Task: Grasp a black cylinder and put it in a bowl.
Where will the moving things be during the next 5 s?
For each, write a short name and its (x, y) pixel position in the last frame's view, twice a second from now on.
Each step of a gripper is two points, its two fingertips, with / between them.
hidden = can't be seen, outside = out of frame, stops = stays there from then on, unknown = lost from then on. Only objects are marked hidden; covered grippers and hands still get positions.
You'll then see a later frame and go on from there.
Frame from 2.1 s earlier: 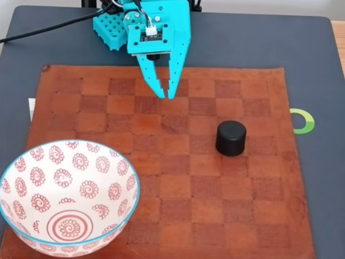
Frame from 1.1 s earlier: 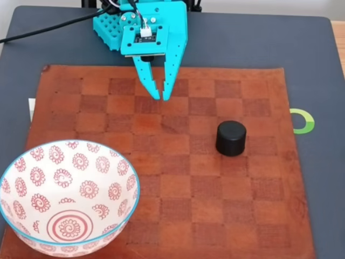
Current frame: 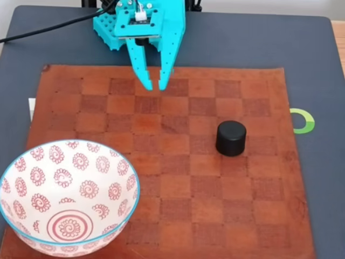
black cylinder: (231, 139) (231, 139) (231, 139) (231, 139) (231, 139) (231, 139) (229, 139) (231, 139) (220, 111) (176, 102) (117, 113)
turquoise gripper: (150, 90)/(162, 90) (147, 77)/(160, 77) (149, 70)/(163, 70) (169, 90)/(192, 88) (195, 120)/(242, 113) (206, 141)/(252, 133) (208, 148)/(247, 140) (214, 148)/(246, 140) (203, 119)/(235, 114) (158, 111)/(193, 107) (97, 123)/(135, 121)

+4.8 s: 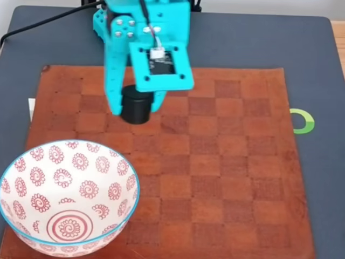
black cylinder: (136, 105) (88, 127) (73, 170) (69, 213) (68, 222) stops
turquoise gripper: (116, 114)/(154, 111) (67, 136)/(106, 135) (52, 178)/(92, 177) (55, 184)/(93, 183) (84, 140)/(99, 141) (102, 100)/(112, 102) (135, 72)/(145, 74) (147, 75)/(156, 77) (152, 85)/(160, 86) (156, 95)/(165, 95) (156, 98)/(164, 98)

